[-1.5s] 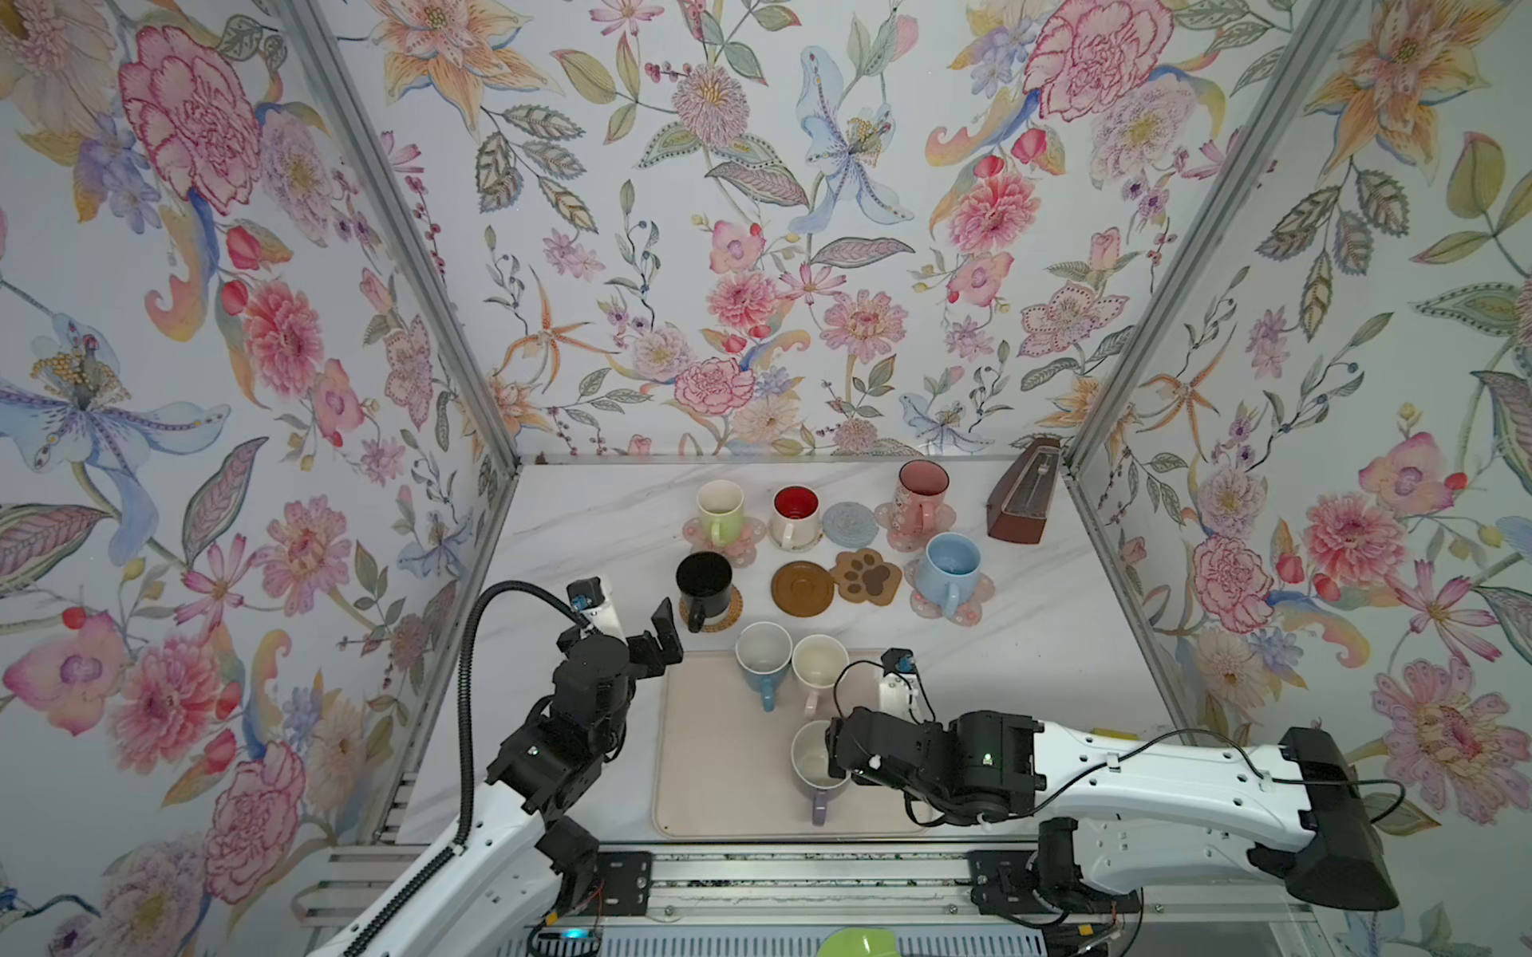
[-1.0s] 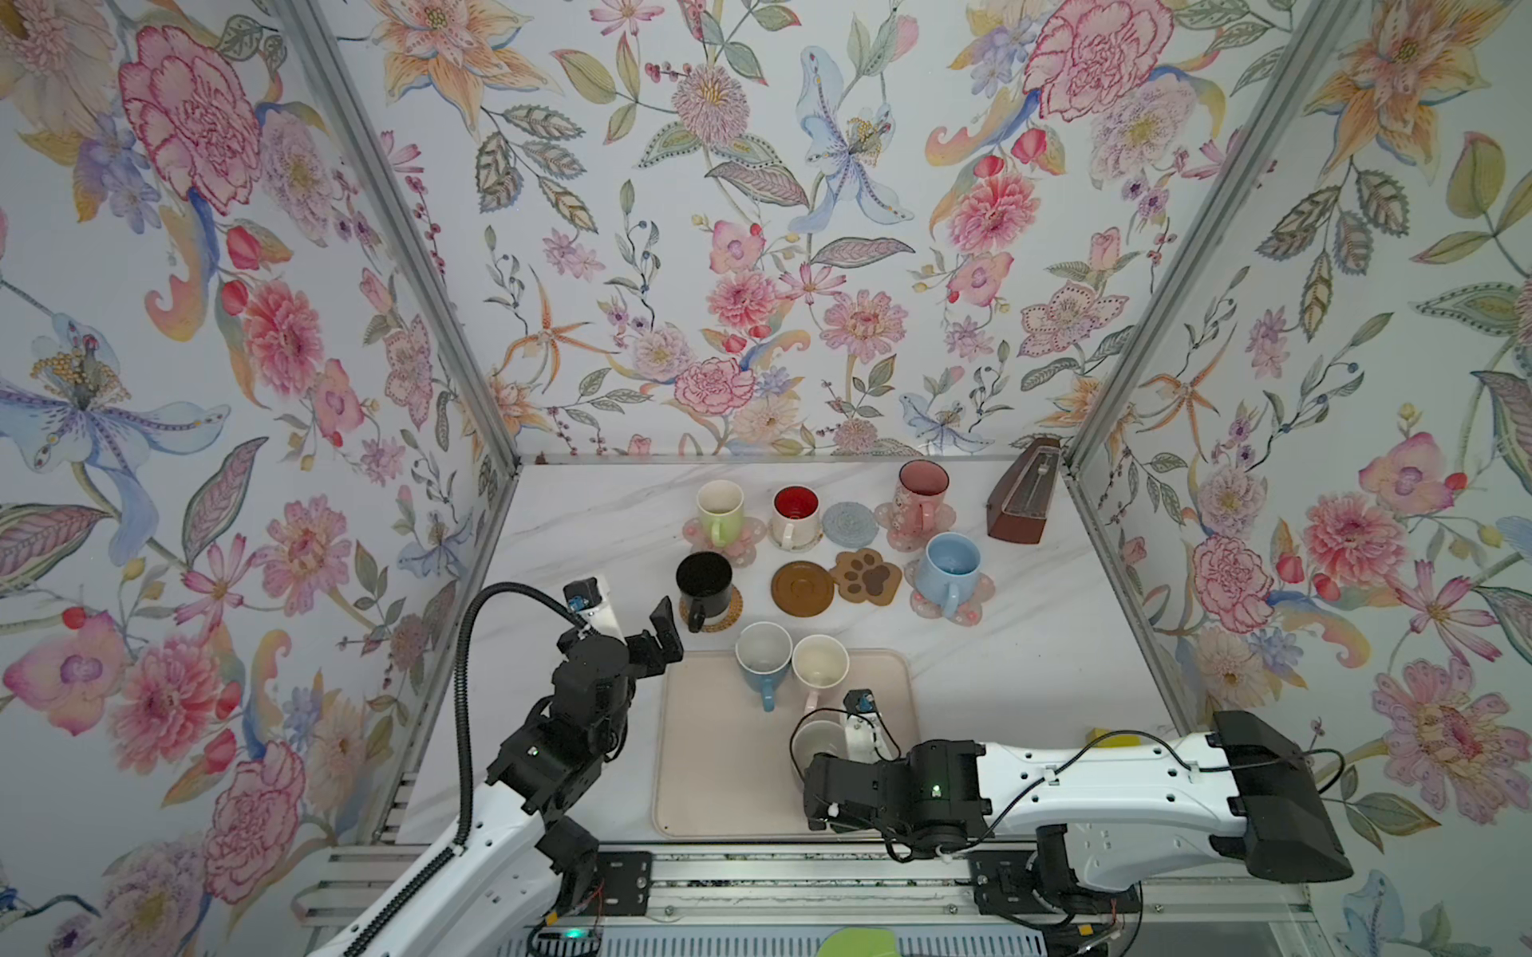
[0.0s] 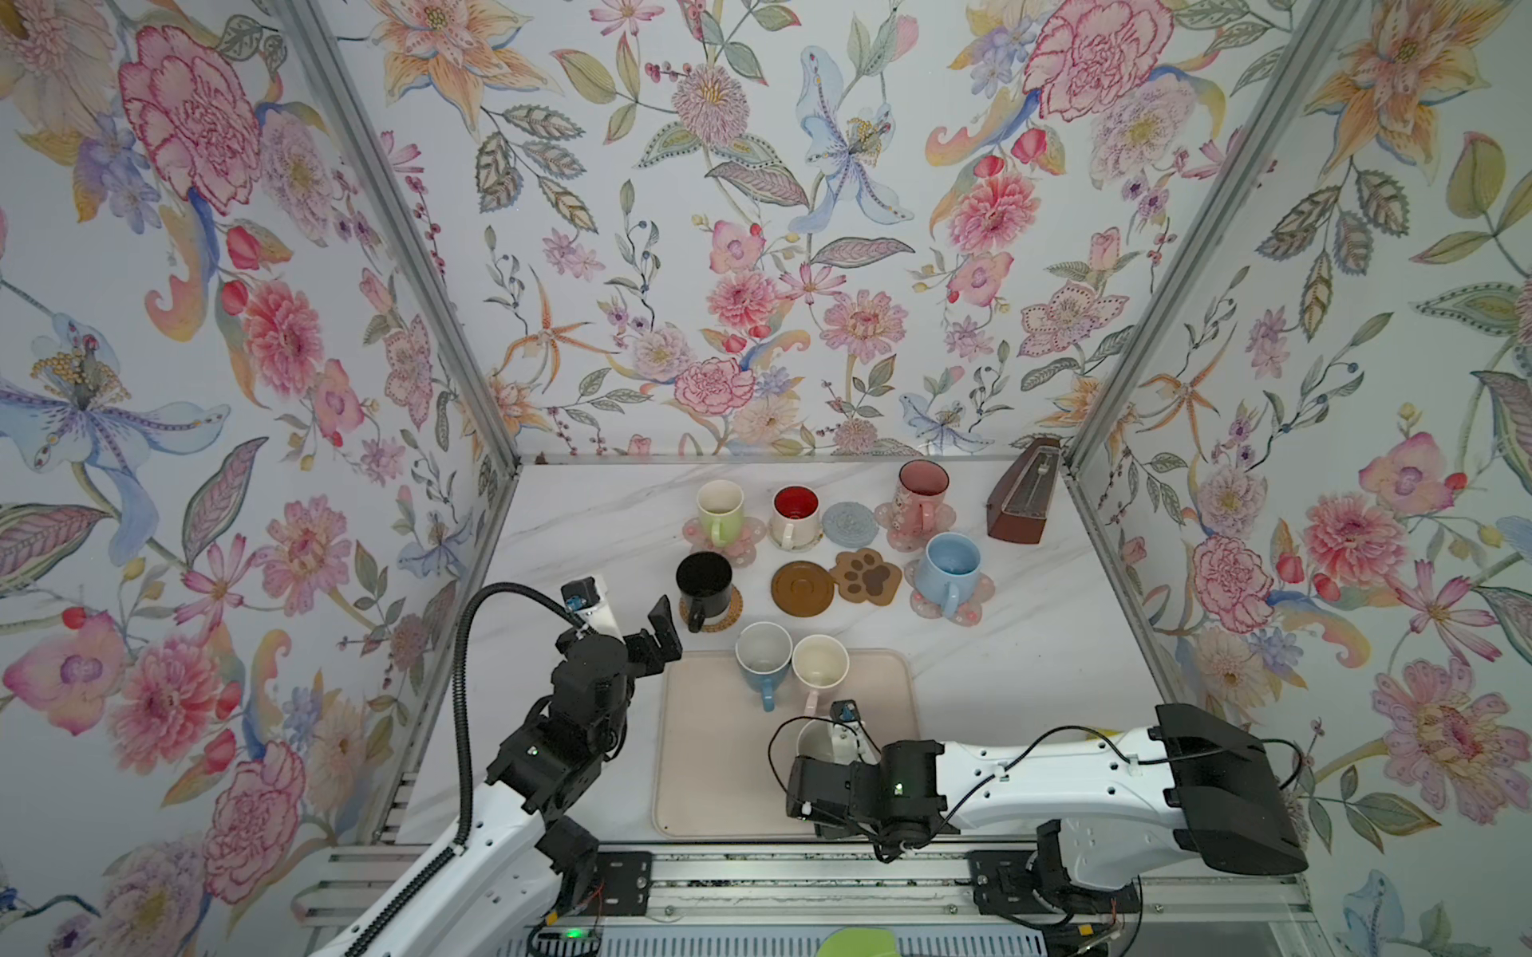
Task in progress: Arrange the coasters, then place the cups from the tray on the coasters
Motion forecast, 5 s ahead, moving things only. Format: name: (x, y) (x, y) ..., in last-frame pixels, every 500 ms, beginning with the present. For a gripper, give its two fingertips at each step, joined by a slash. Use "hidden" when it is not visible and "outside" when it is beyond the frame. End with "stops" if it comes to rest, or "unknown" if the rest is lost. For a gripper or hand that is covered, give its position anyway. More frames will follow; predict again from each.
purple mug with white interior: (823, 763) (838, 761) (853, 759) (897, 695) (931, 577) (890, 526) (866, 504) (859, 506) stops
left gripper: (601, 593)/(666, 598) (599, 593)/(663, 598) (597, 593)/(661, 598) (587, 596)/(653, 601) (574, 605)/(644, 608) (570, 612)/(639, 613) stops
right gripper: (809, 806)/(816, 801) (822, 805)/(829, 799) (834, 804)/(842, 797) (883, 742)/(892, 737) (919, 622)/(929, 617) (882, 563)/(891, 560) (859, 536)/(869, 534) (852, 536)/(862, 534) stops

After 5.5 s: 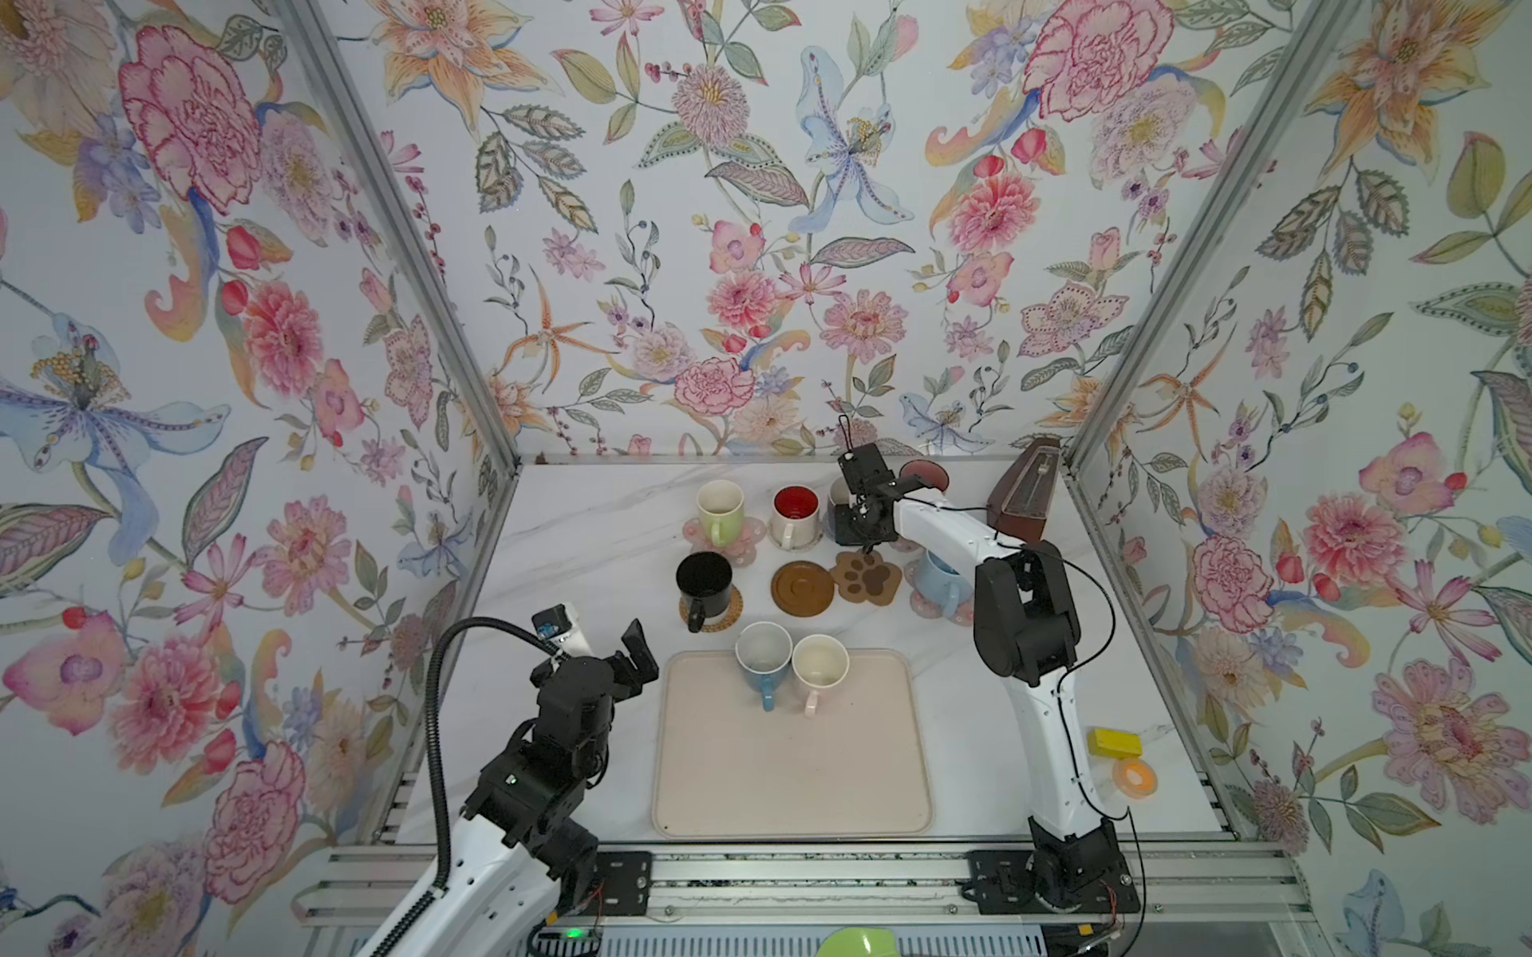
left gripper: (567, 617)/(637, 620) (567, 617)/(637, 620) (567, 617)/(637, 620) (589, 615)/(656, 622) (656, 644)/(710, 649) (729, 678)/(765, 685) (752, 694)/(785, 699) (757, 699)/(787, 703) (759, 701)/(780, 703) stops
right gripper: (845, 534)/(855, 531) (840, 534)/(857, 529) (831, 514)/(843, 486) (886, 567)/(900, 536) stops

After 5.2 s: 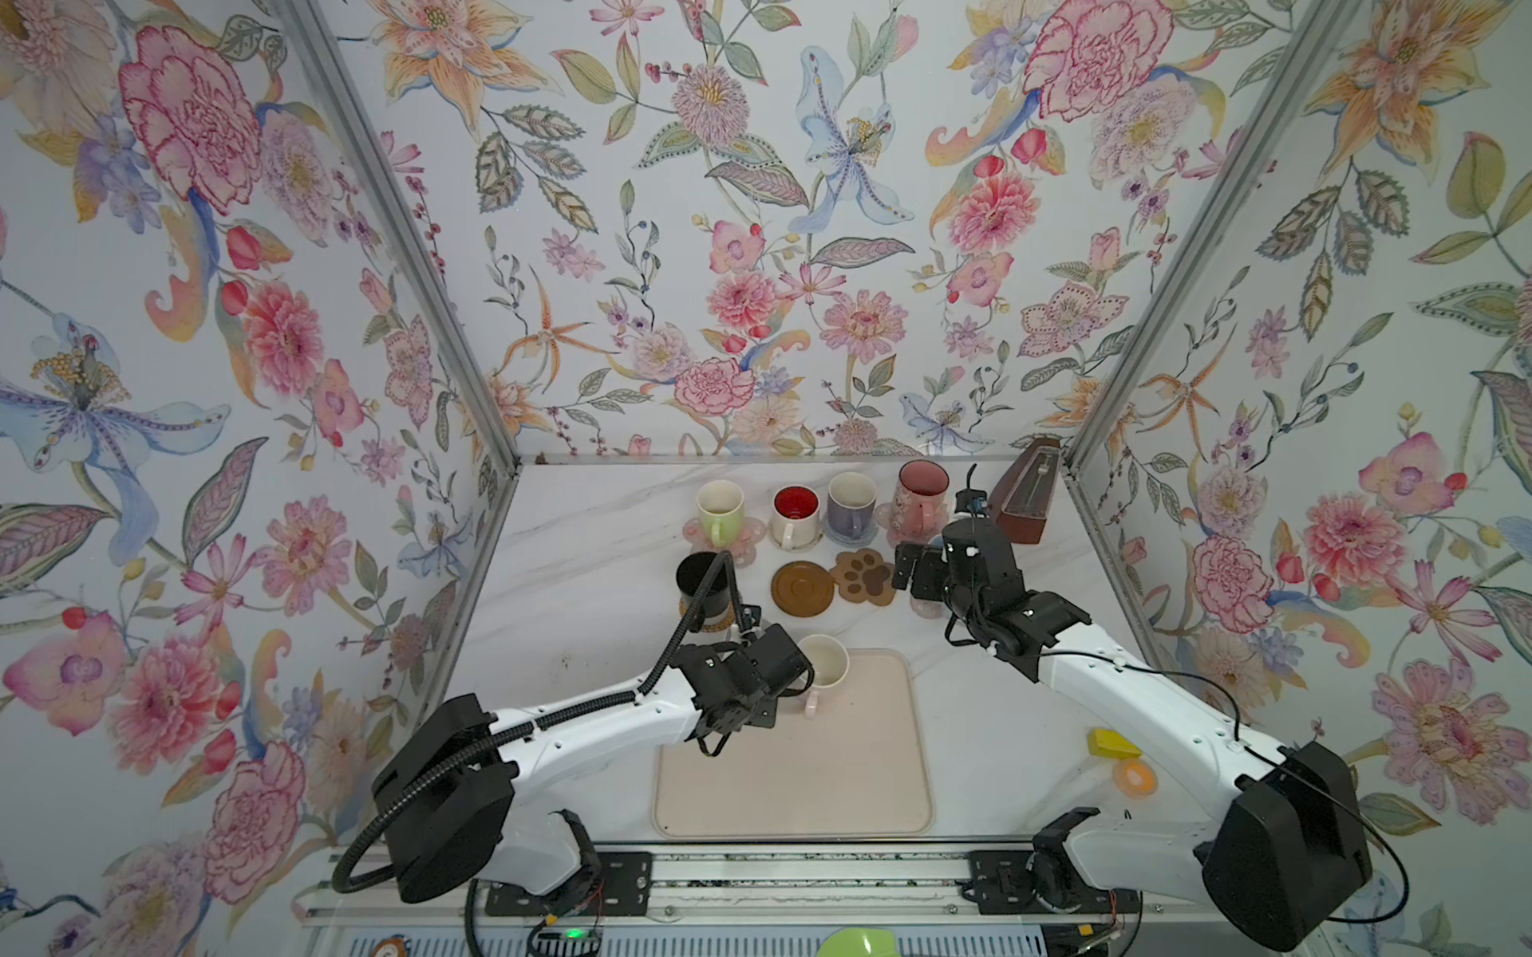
blue mug with white interior: (761, 653) (772, 596) (788, 550) (798, 549) (807, 557) stops
left gripper: (759, 694)/(768, 696) (767, 637)/(777, 639) (780, 591)/(790, 593) (790, 586)/(799, 588) (795, 591)/(804, 593) (795, 591)/(804, 593) (792, 591)/(802, 593) (789, 591)/(803, 593) (786, 582)/(818, 588) (737, 564)/(780, 568) (678, 571)/(727, 573)
right gripper: (893, 574)/(907, 543) (914, 581)/(928, 546) (938, 589)/(953, 550) (948, 598)/(964, 559) (953, 603)/(967, 562) (955, 603)/(969, 562) (955, 603)/(972, 562) (955, 603)/(972, 562) (955, 603)/(972, 562) (941, 604)/(959, 565) (884, 645)/(900, 606)

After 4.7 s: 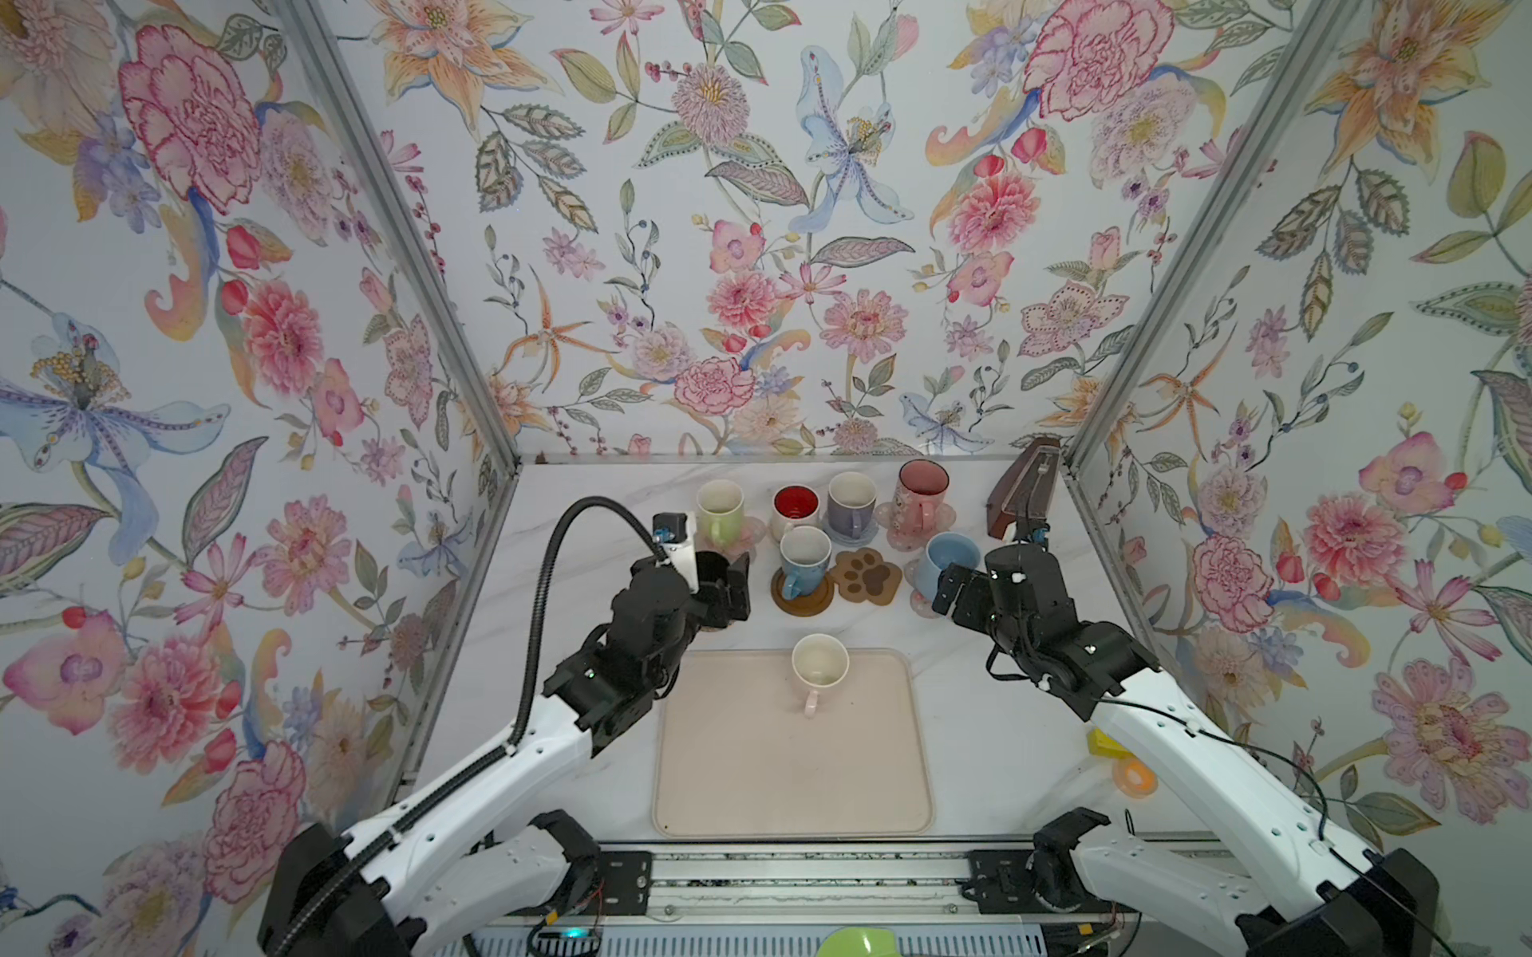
cream mug with pink handle: (819, 670) (819, 670) (819, 670) (819, 670) (821, 671) (825, 672) (826, 670) (830, 665) (896, 619) (920, 563) (894, 549)
left gripper: (704, 557)/(749, 560) (660, 579)/(712, 582) (628, 591)/(686, 593) stops
right gripper: (931, 605)/(950, 567) (853, 671)/(866, 633) (802, 713)/(814, 677) (796, 716)/(810, 691) (804, 714)/(816, 698) (818, 711)/(826, 703) (820, 711)/(828, 704) (822, 708)/(832, 703) (879, 664)/(889, 659) (905, 606)/(915, 601) (879, 584)/(889, 579)

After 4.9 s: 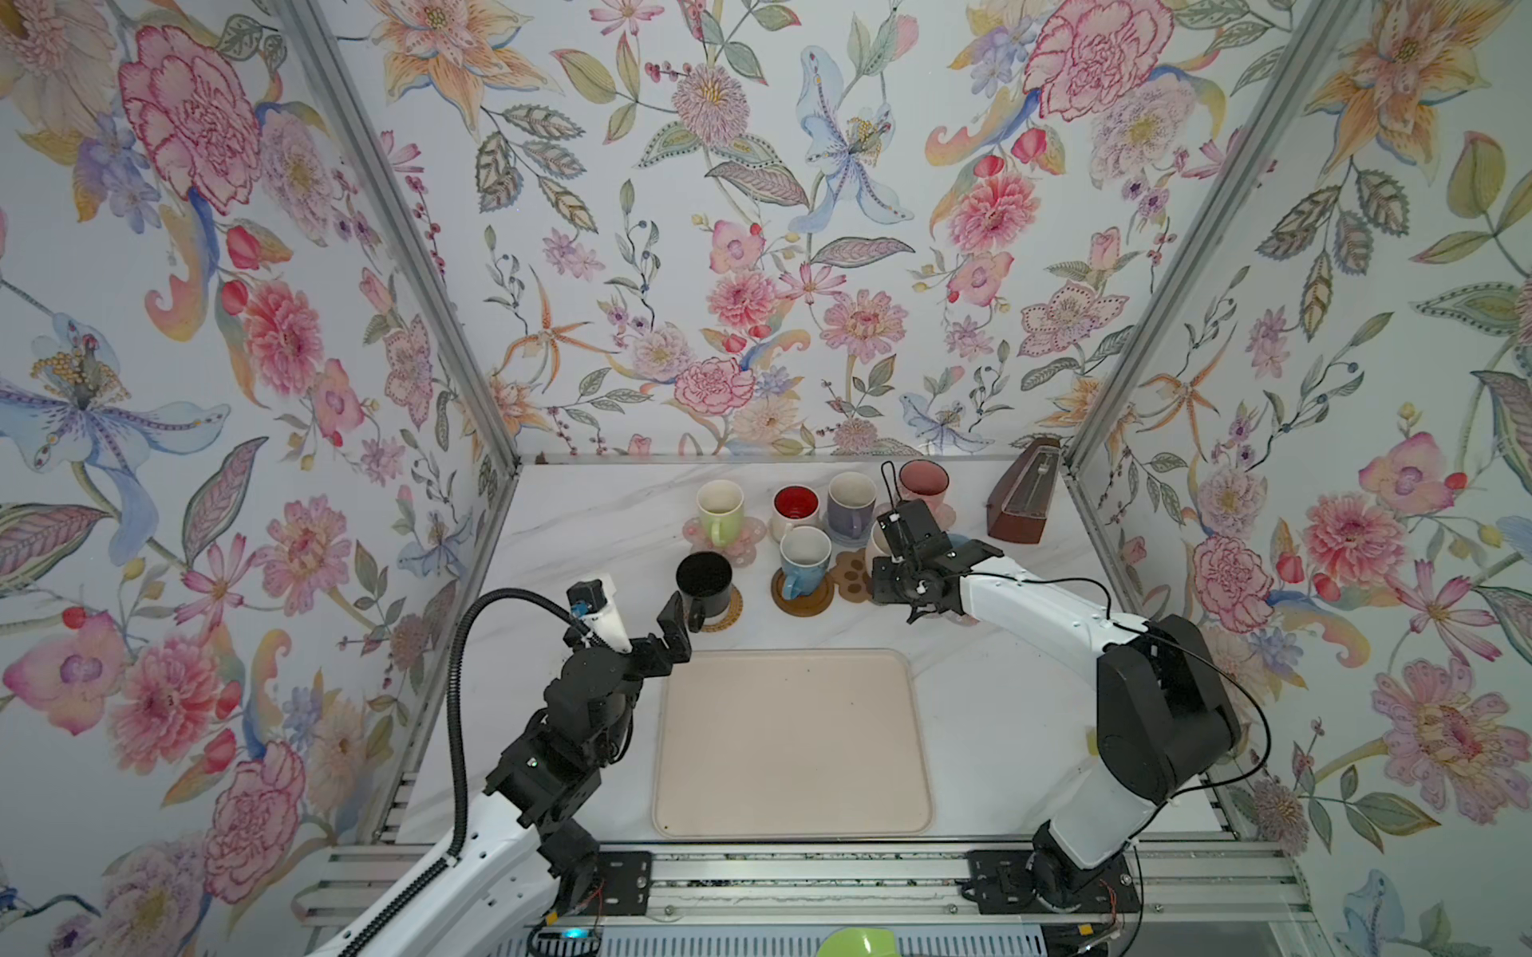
left gripper: (620, 593)/(680, 596) (618, 593)/(678, 598) (616, 593)/(677, 598) (614, 593)/(675, 598) (613, 593)/(675, 598) (613, 593)/(675, 598) (602, 598)/(665, 599) (561, 615)/(627, 604) (520, 633)/(589, 609) (514, 623)/(580, 602) (521, 608)/(585, 593)
right gripper: (881, 584)/(891, 579) (874, 584)/(883, 579) (869, 585)/(879, 580) (866, 586)/(875, 581) (864, 586)/(874, 581) (862, 587)/(874, 579) (875, 588)/(898, 573) (943, 594)/(989, 598) (1011, 599)/(1081, 622) (1022, 592)/(1095, 617) (1019, 586)/(1090, 609)

